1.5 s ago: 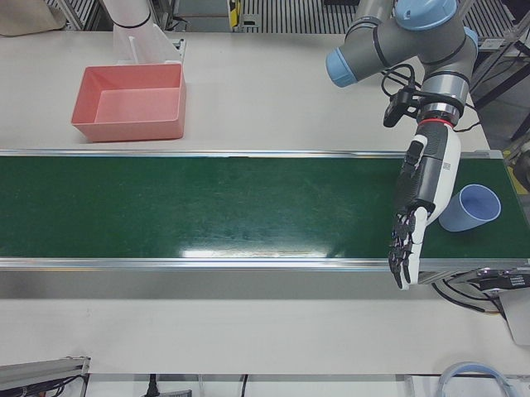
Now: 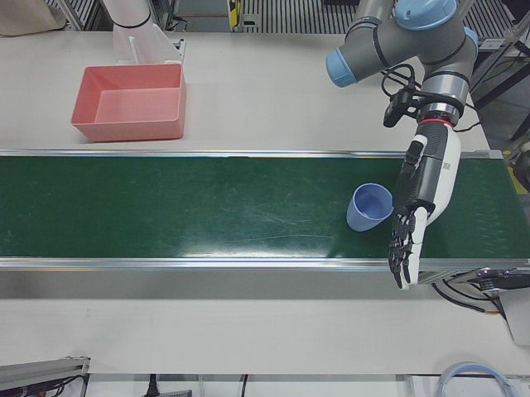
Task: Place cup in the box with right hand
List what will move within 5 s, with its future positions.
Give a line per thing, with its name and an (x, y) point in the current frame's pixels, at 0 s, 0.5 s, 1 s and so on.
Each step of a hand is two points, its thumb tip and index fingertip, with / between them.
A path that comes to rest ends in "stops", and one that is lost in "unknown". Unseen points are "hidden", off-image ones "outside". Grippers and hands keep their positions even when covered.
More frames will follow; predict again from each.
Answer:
blue plastic cup: (369, 207) (343, 207) (317, 207) (289, 207) (258, 206) (227, 206) (198, 206) (168, 206) (140, 206) (112, 205) (84, 205)

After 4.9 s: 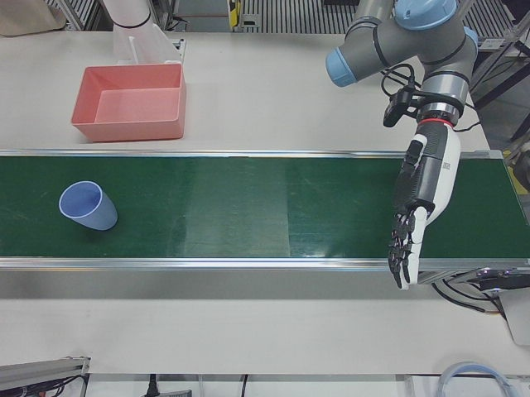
blue plastic cup: (88, 205) (60, 205) (32, 205) (10, 205) hidden hidden hidden hidden hidden hidden hidden

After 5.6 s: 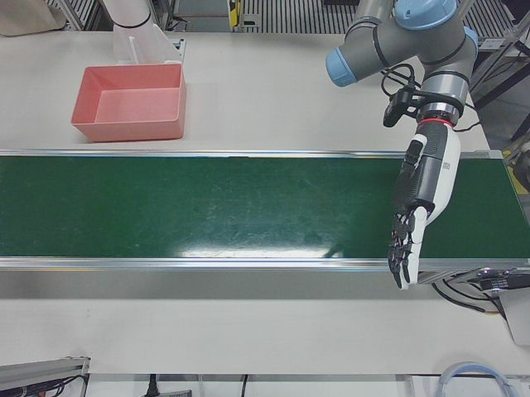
blue plastic cup: hidden hidden hidden hidden hidden (61, 68) (66, 71) (73, 76) (86, 81) (101, 86) (113, 90)
left robot hand: outside outside outside outside outside (60, 58)/(84, 67) (67, 59)/(92, 78) (79, 61)/(106, 95) outside outside outside

